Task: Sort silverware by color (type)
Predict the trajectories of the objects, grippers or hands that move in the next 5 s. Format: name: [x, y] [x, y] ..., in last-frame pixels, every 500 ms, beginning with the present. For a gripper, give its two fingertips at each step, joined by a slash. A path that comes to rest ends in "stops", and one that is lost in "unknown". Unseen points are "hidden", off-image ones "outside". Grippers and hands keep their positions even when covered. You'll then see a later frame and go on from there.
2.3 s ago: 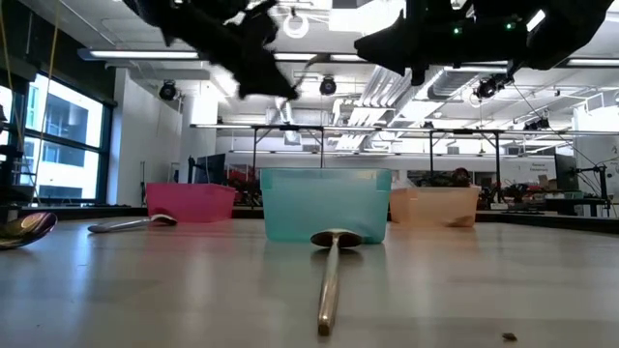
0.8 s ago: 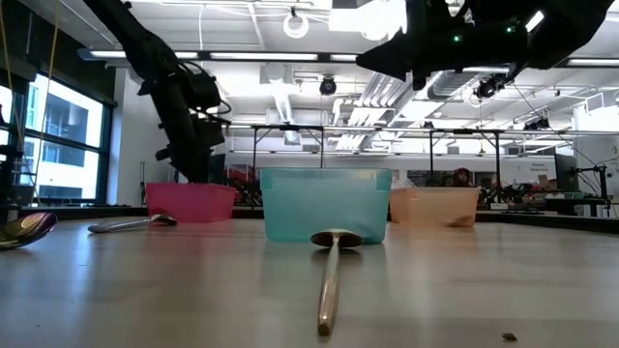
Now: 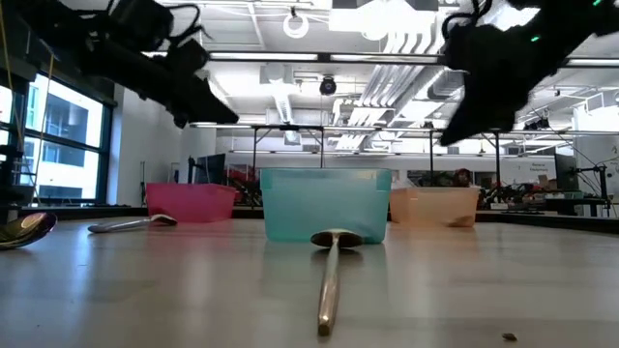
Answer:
robot's left gripper: [237, 121]/[238, 120] [243, 97]/[243, 96] [225, 98]/[224, 97] [177, 171]/[177, 168] [161, 187]/[167, 181] [216, 152]/[224, 146] [283, 155]/[292, 150] [294, 198]/[304, 195] [294, 207]/[302, 205] [296, 211]/[303, 210] [300, 212]/[305, 212]
robot's right gripper: [440, 143]/[440, 143] [546, 133]/[545, 145] [461, 116]/[451, 132] [465, 163]/[455, 167] [464, 182]/[454, 179] [420, 156]/[419, 155] [399, 123]/[399, 123] [393, 106]/[393, 106] stops

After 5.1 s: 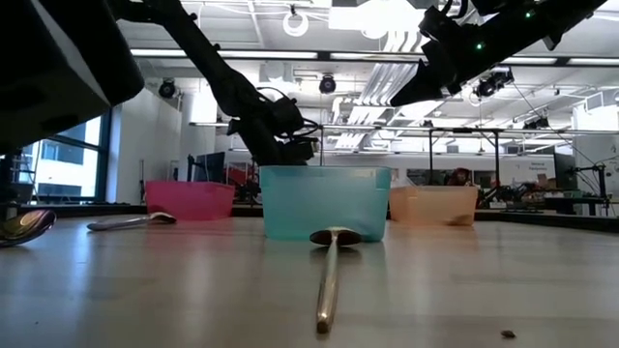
dark shiny spoon: hidden hidden hidden hidden hidden [292, 218] [289, 218] [284, 218] [280, 217] [277, 207] [294, 160]
robot's left gripper: [300, 212]/[305, 212] [304, 210]/[308, 211] [311, 208]/[310, 210] [311, 212]/[309, 213] [309, 214]/[308, 214] [301, 219]/[300, 220] [282, 203]/[283, 204] [288, 205]/[291, 206] [290, 217]/[293, 218] [288, 216]/[288, 217] [299, 162]/[299, 162]

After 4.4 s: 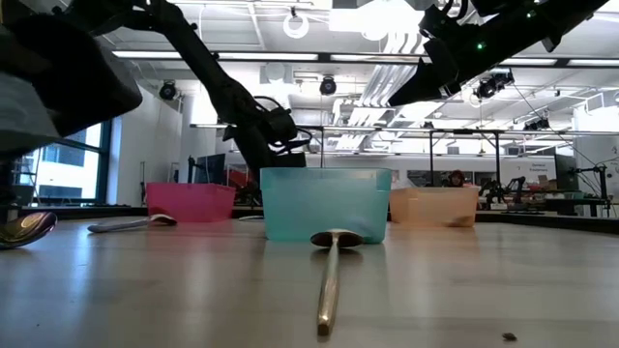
dark shiny spoon: [275, 217] [288, 169] [316, 123] [330, 128] [335, 168] [328, 196] [333, 218] [340, 230] stops
robot's left gripper: [289, 218]/[289, 218] [294, 176]/[294, 176] [325, 117]/[325, 117] [328, 131]/[328, 131] [335, 170]/[334, 170] [335, 176]/[334, 176] [333, 199]/[331, 200] [338, 177]/[335, 178] [315, 157]/[315, 157] [224, 133]/[224, 133] [86, 161]/[83, 159]

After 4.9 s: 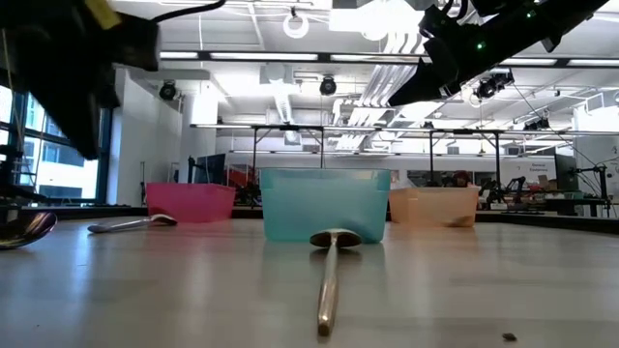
silver spoon with thick grey handle: [133, 223] [133, 223] [131, 223] [131, 221] [176, 174] [231, 116] [266, 76] [266, 74] [287, 76] [376, 115] [415, 183]
robot's left gripper: [101, 158]/[99, 157] [120, 194]/[124, 195] [154, 215]/[164, 218] [158, 227]/[158, 227] [237, 169]/[237, 169] [275, 64]/[275, 64] [278, 59]/[278, 59] [278, 54]/[278, 53] [278, 75]/[279, 67] [276, 95]/[278, 86] [275, 97]/[278, 88]
robot's right gripper: [390, 103]/[390, 103] [389, 102]/[389, 102] [389, 102]/[389, 102] [389, 102]/[389, 102] [381, 110]/[381, 110] [310, 86]/[316, 98] [257, 80]/[263, 93] [256, 81]/[257, 83] [279, 86]/[279, 86] [382, 122]/[382, 122] [425, 194]/[426, 194]

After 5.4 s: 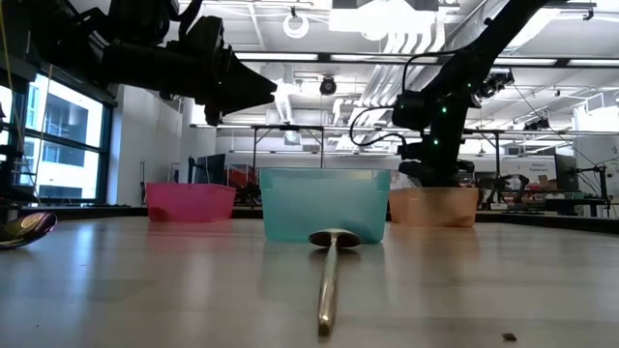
gold spoon: [332, 273] [332, 273] [332, 273] [330, 273] [328, 273] [329, 270] [329, 268] [327, 260] [263, 174] [215, 98] [203, 130]
robot's left gripper: [275, 98]/[277, 90] [273, 99]/[274, 93] [265, 86]/[262, 84] [291, 77]/[291, 77] [322, 168]/[306, 168] [341, 232]/[314, 241] [330, 253]/[306, 261] [271, 263]/[269, 264] [225, 188]/[224, 188] [190, 112]/[190, 112] [203, 137]/[203, 137]
robot's right gripper: [429, 209]/[431, 208] [424, 193]/[429, 191] [397, 124]/[397, 124] [390, 105]/[390, 105] [395, 102]/[396, 103] [406, 90]/[406, 90] stops

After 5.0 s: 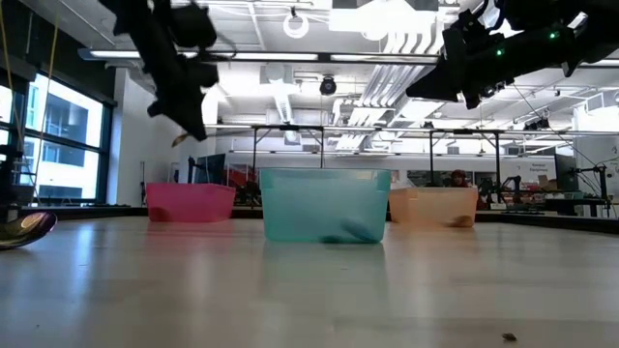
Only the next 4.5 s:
gold spoon: [203, 130] [192, 183] hidden hidden hidden hidden hidden hidden hidden hidden
robot's left gripper: [203, 137]/[203, 137] [193, 182]/[193, 182] [189, 187]/[189, 187] [186, 189]/[187, 188] [188, 179]/[192, 178] [201, 123]/[201, 121] [138, 101]/[128, 96] [32, 194]/outside [15, 253]/outside outside

